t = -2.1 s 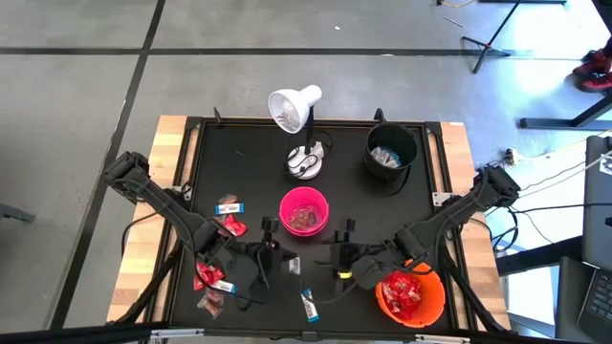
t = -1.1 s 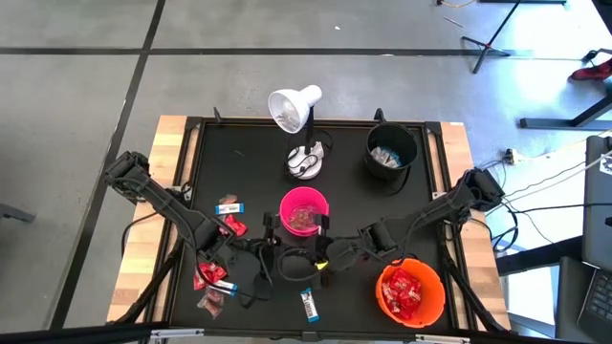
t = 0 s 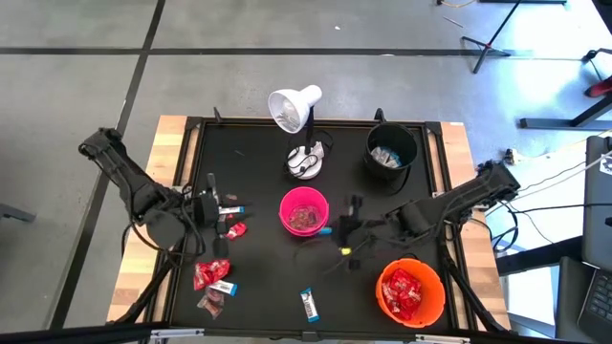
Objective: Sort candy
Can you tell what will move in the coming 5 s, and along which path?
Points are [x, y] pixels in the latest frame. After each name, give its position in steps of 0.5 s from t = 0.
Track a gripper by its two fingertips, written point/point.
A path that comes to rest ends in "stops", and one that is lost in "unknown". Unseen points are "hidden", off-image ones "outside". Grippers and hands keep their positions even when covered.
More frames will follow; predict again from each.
blue and white candy bar: [331, 231] hidden hidden hidden [384, 152] stops
left gripper: [251, 204]/[251, 216] [257, 209]/[258, 220] [259, 207]/[261, 216] [260, 203]/[264, 211] [261, 201]/[265, 209] [288, 240]/[286, 247] [311, 277]/[304, 284] [313, 293]/[302, 300] [313, 297]/[302, 304] stops
right gripper: [331, 230]/[332, 234] [389, 155]/[390, 159] [391, 142]/[394, 145] [389, 141]/[393, 144] [385, 141]/[396, 147] [389, 139]/[395, 150] [391, 139]/[393, 155] [384, 146]/[385, 163] [376, 150]/[377, 167] stops

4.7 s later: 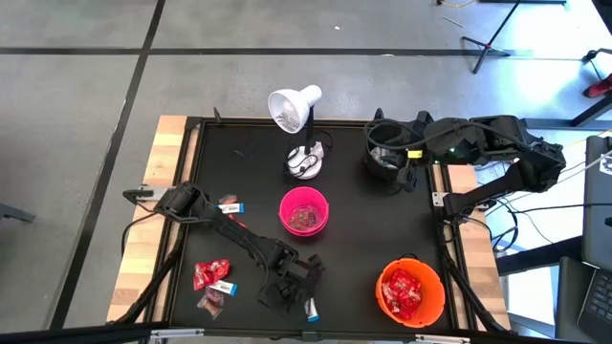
blue and white candy bar: [309, 305] [311, 307] [314, 302] [301, 284] hidden hidden hidden hidden [293, 267] [293, 261] [295, 253]
left gripper: [313, 299]/[302, 304] [312, 301]/[307, 304] [314, 298]/[310, 301] [303, 281]/[298, 284] [304, 285]/[300, 288] [305, 289]/[301, 292] [303, 287]/[300, 290] [300, 281]/[297, 285] [296, 275]/[294, 279] [295, 270]/[294, 274] [295, 266]/[295, 269]
right gripper: [375, 150]/[376, 167] [375, 150]/[376, 167] [371, 153]/[373, 170] [370, 154]/[372, 171] [369, 155]/[370, 172] [368, 156]/[369, 173] [368, 157]/[368, 174] [368, 156]/[368, 173] [368, 156]/[368, 172] [341, 189]/[341, 207] [306, 230]/[308, 250]

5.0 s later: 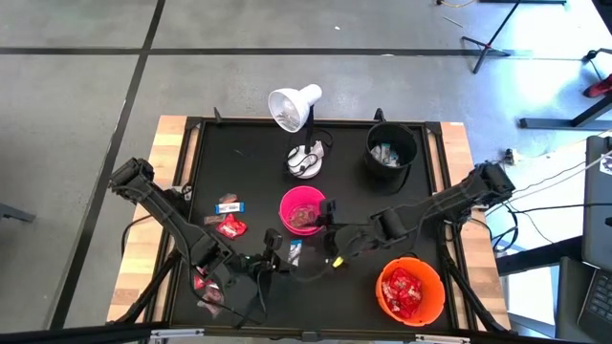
blue and white candy bar: [295, 253] [295, 254] [295, 254] [297, 254] [297, 257] [297, 258] [299, 255] [326, 216] [383, 144] [415, 112] [407, 121]
left gripper: [295, 266]/[295, 269] [295, 265]/[295, 269] [295, 265]/[295, 269] [295, 265]/[295, 269] [295, 265]/[295, 269] [296, 263]/[294, 269] [295, 260]/[292, 272] [271, 245]/[270, 260] [236, 214]/[238, 227] [235, 211]/[238, 221] [249, 230]/[249, 242]
right gripper: [306, 230]/[308, 250] [299, 238]/[303, 256] [292, 247]/[298, 262] [294, 243]/[300, 258] [292, 251]/[298, 262] [290, 254]/[294, 260] [296, 252]/[298, 255] [331, 214]/[333, 218] [386, 147]/[388, 151] [412, 118]/[414, 122] [403, 125]/[405, 128]

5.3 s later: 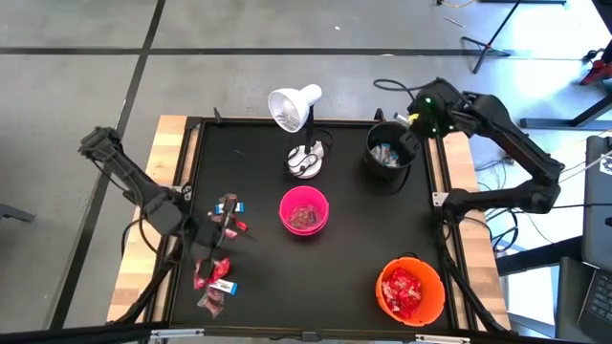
blue and white candy bar: [404, 121] [394, 145] [392, 155] stops
clear-wrapped reddish candy: [209, 305] [209, 305] [209, 305] [209, 305] hidden hidden hidden hidden [280, 244] [305, 214] [304, 216]
left gripper: [251, 227]/[251, 239] [259, 212]/[259, 223] [246, 212]/[240, 223] [239, 254]/[229, 262] [225, 291]/[212, 299] [218, 298]/[206, 305] [216, 302]/[211, 305] [236, 289]/[233, 293] [278, 242]/[276, 247] [304, 211]/[301, 215] [305, 210]/[300, 214]
right gripper: [403, 125]/[405, 128] [398, 131]/[407, 138] [417, 120]/[423, 135] [442, 122]/[441, 137] [443, 120]/[441, 135] [441, 120]/[439, 135] [440, 120]/[438, 135] [437, 120]/[435, 133] [429, 118]/[428, 131] [427, 125]/[426, 137] [417, 136]/[417, 149]

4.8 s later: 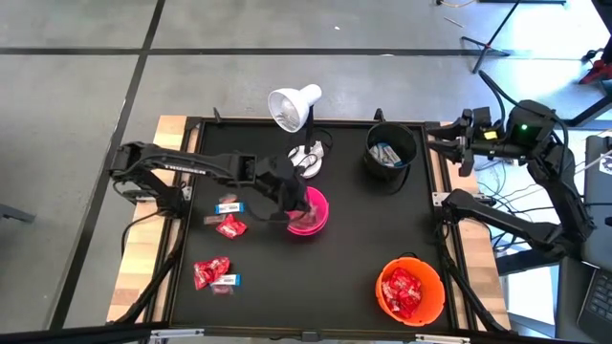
clear-wrapped reddish candy: [222, 289] [222, 289] [222, 289] [222, 289] [222, 289] hidden hidden hidden hidden [253, 287] [274, 266]
left gripper: [305, 210]/[301, 214] [305, 209]/[299, 214] [306, 207]/[297, 214] [298, 205]/[288, 213] [244, 254]/[233, 261] [228, 281]/[217, 288] [226, 285]/[218, 291] [228, 286]/[222, 292] [238, 288]/[234, 293] [252, 284]/[249, 288] [273, 263]/[270, 267]
right gripper: [426, 131]/[426, 144] [404, 143]/[404, 157] [382, 154]/[383, 170] [365, 163]/[367, 180] stops

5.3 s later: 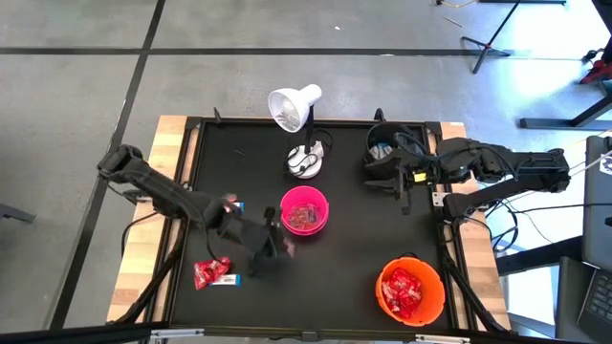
clear-wrapped reddish candy: [288, 247] [304, 218] stops
left gripper: [287, 244]/[285, 248] [302, 215]/[299, 219] [287, 209]/[282, 214] [265, 208]/[257, 215] [246, 208]/[235, 217] [237, 211]/[227, 219] [228, 214]/[219, 222] [221, 216]/[213, 225] stops
right gripper: [362, 167]/[363, 183] [358, 168]/[359, 184] [356, 169]/[357, 186] [355, 170]/[356, 187] [354, 171]/[355, 188] [353, 170]/[354, 187] [353, 170]/[353, 187] [353, 170]/[353, 187] [353, 171]/[353, 188] stops

